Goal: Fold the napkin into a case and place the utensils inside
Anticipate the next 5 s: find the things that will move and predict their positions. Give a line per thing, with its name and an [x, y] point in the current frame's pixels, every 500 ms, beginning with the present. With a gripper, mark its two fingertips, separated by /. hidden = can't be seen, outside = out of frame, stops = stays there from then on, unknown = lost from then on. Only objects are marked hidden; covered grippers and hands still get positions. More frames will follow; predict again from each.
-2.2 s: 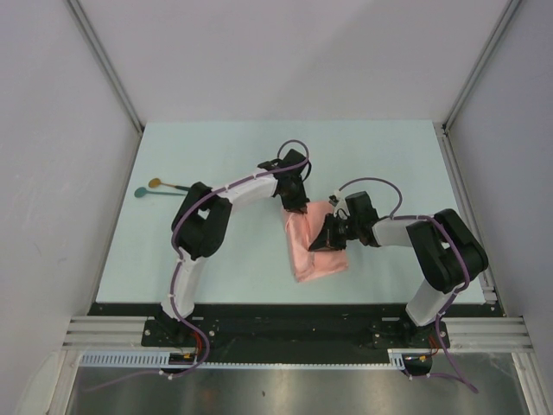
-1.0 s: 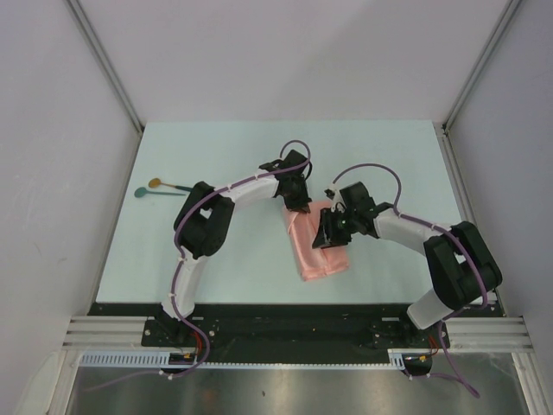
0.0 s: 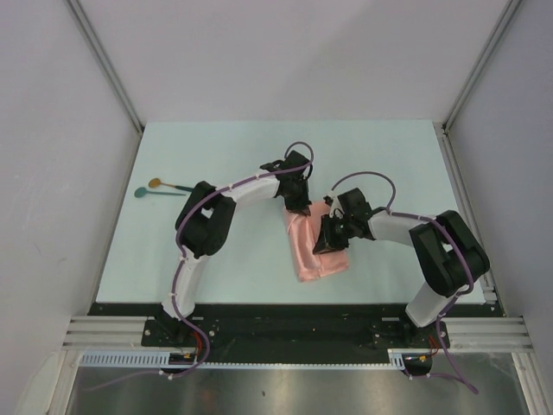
robot's left gripper: [309, 214]/[309, 214] [310, 213]/[310, 213] [304, 212]/[317, 210] [299, 199]/[302, 199] [295, 209]/[295, 209] stops
robot's right gripper: [314, 252]/[316, 252] [310, 248]/[312, 248] [307, 257]/[307, 257] [308, 256]/[308, 256] [308, 256]/[308, 256] [310, 253]/[310, 253] [308, 219]/[308, 219] [307, 214]/[307, 214] [305, 209]/[305, 209] stops

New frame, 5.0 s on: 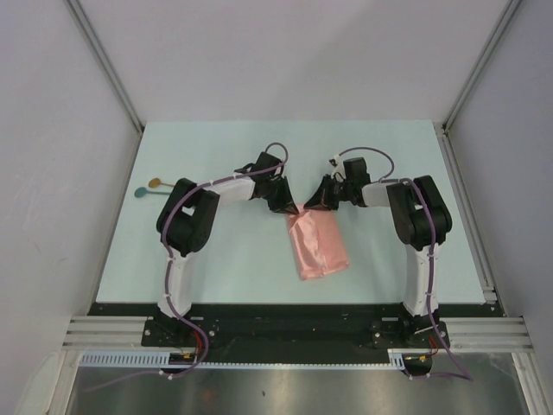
robot's left gripper: [297, 212]/[297, 212] [297, 211]/[297, 211] [297, 211]/[297, 211] [297, 212]/[297, 212] [297, 212]/[297, 212] [297, 212]/[297, 212] [296, 212]/[297, 212] [295, 212]/[311, 209] [323, 226]/[341, 225] [319, 230]/[338, 229] [313, 233]/[330, 239]
robot's right gripper: [306, 206]/[306, 206] [291, 224]/[291, 224] [290, 238]/[290, 238] [292, 250]/[292, 250] [293, 266]/[293, 266] [293, 274]/[293, 274] [304, 254]/[304, 254] [343, 245]/[356, 251] [337, 256]/[343, 259] [335, 254]/[335, 254] [332, 252]/[332, 252]

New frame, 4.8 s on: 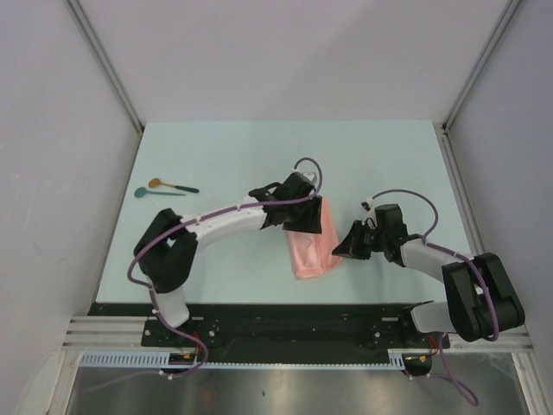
robot's left gripper: [305, 230]/[321, 231] [325, 244]/[340, 256] [325, 247]/[341, 261] [332, 252]/[345, 266] [331, 256]/[333, 258] [322, 253]/[322, 253] [318, 249]/[318, 249] [315, 249]/[315, 249] [315, 252]/[315, 252] [308, 219]/[310, 220] [290, 214]/[290, 214]
robot's right gripper: [333, 252]/[333, 252] [332, 251]/[332, 252] [341, 238]/[352, 250] [356, 244]/[370, 257] [350, 237]/[366, 252] [332, 233]/[346, 249] [317, 226]/[331, 240] [313, 222]/[321, 230] [317, 220]/[318, 222] stops

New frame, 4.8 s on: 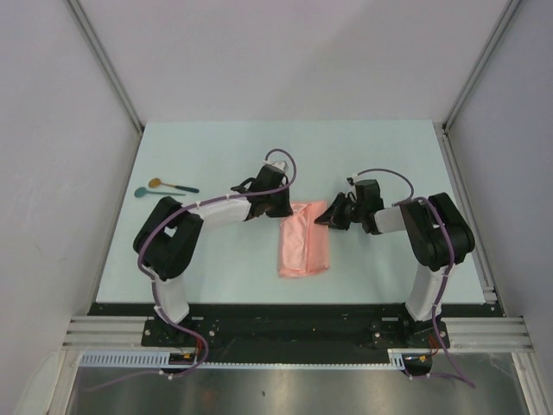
pink satin napkin: [305, 239] [302, 240] [298, 242] [296, 243] [295, 244] [291, 243] [290, 243] stops
robot's left gripper: [293, 213]/[293, 213] [292, 213]/[292, 213] [294, 214]/[294, 214] [289, 218]/[293, 217] [271, 216]/[273, 215] [252, 229]/[256, 226] [239, 232]/[243, 229] [235, 227]/[237, 225] [237, 226]/[238, 225] [241, 216]/[243, 214] [255, 210]/[258, 208]
robot's right gripper: [316, 221]/[316, 221] [309, 219]/[309, 219] [302, 219]/[302, 219] [299, 221]/[299, 221] [300, 222]/[300, 222] [293, 224]/[293, 224] [290, 225]/[294, 225] [286, 226]/[291, 225] [278, 225]/[285, 225] [275, 227]/[285, 228] [270, 224]/[282, 226]

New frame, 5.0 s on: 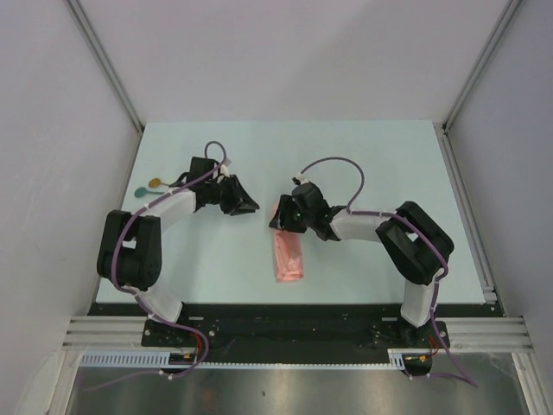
robot's left gripper: [255, 210]/[259, 207] [265, 210]/[274, 204] [278, 206]/[287, 202] [283, 203]/[283, 203] [280, 206]/[287, 203] [284, 209]/[286, 208] [287, 208]/[287, 208] [288, 207]/[288, 207] [279, 209]/[287, 205] [278, 210]/[278, 210] [279, 210]/[279, 210]
robot's right gripper: [271, 224]/[282, 226] [277, 223]/[280, 223] [275, 225]/[280, 226] [281, 228]/[286, 229] [280, 228]/[284, 229] [281, 226]/[284, 227] [287, 217]/[291, 218] [283, 211]/[286, 212] stops

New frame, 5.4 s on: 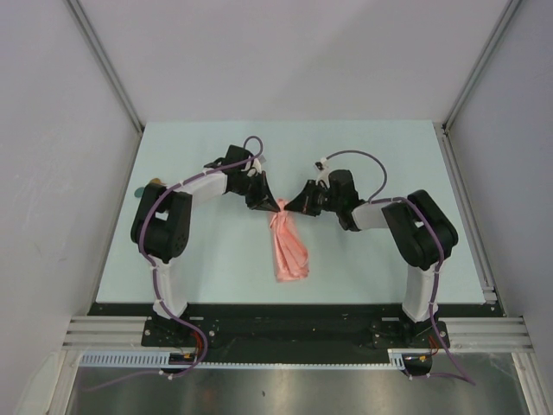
robot's left gripper: [279, 210]/[279, 210] [278, 210]/[279, 209] [271, 210]/[279, 206] [266, 209]/[277, 203] [267, 208]/[276, 203] [273, 206]/[282, 200] [275, 207]/[284, 202] [276, 208]/[282, 205] [278, 208]/[279, 208] [284, 205]/[284, 205] [286, 204]/[286, 204]
robot's right gripper: [285, 208]/[285, 208] [281, 208]/[282, 208] [279, 206]/[282, 207] [277, 204]/[280, 205] [276, 204]/[278, 205] [276, 221]/[279, 222] [276, 217]/[277, 218] [275, 216]/[276, 216] [281, 218]/[285, 219] [278, 217]/[286, 215] [280, 215]/[288, 214]

